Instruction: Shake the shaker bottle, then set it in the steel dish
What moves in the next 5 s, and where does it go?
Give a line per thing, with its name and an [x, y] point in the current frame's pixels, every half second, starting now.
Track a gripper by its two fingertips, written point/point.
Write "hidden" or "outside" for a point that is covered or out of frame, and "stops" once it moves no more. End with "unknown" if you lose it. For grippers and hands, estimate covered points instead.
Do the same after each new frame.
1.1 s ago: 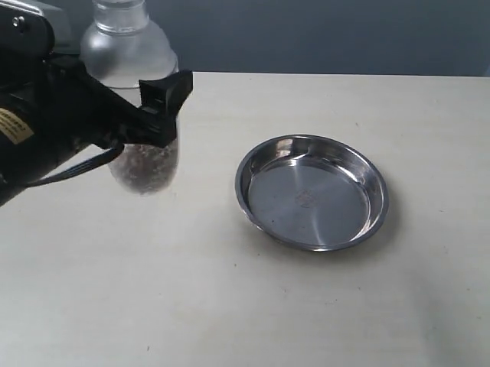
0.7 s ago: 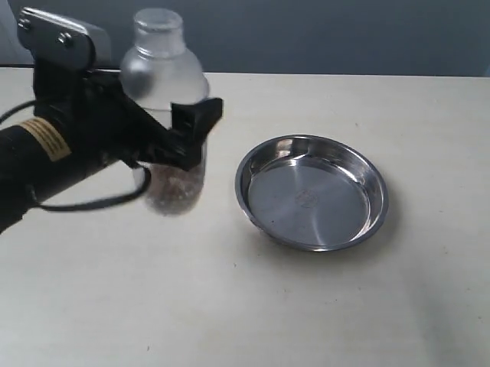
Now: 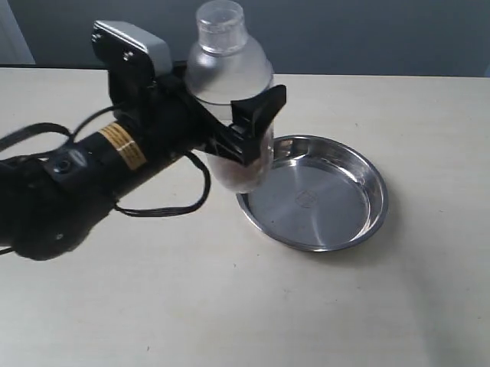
clear shaker bottle: [232, 99] [295, 124] [317, 146] [322, 151] [328, 157] [324, 154] [320, 151] stops
robot's left gripper: [228, 59]/[288, 81] [305, 90]/[355, 111] [319, 114]/[365, 142] [327, 117]/[371, 149] [333, 118]/[375, 155] [327, 115]/[370, 149] [321, 104]/[371, 134] [322, 103]/[371, 140] [322, 65]/[372, 103] outside/[404, 48] outside

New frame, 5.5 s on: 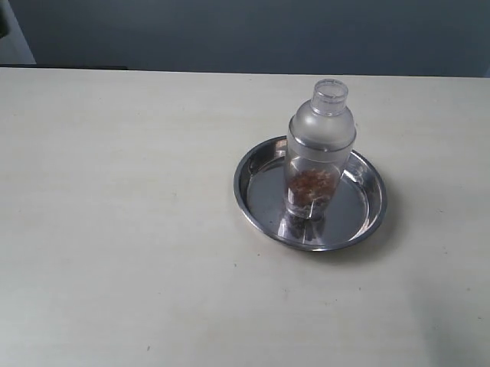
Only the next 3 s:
robot's left gripper: outside [14, 206]/[14, 206] [6, 206]/[7, 207] outside outside outside outside

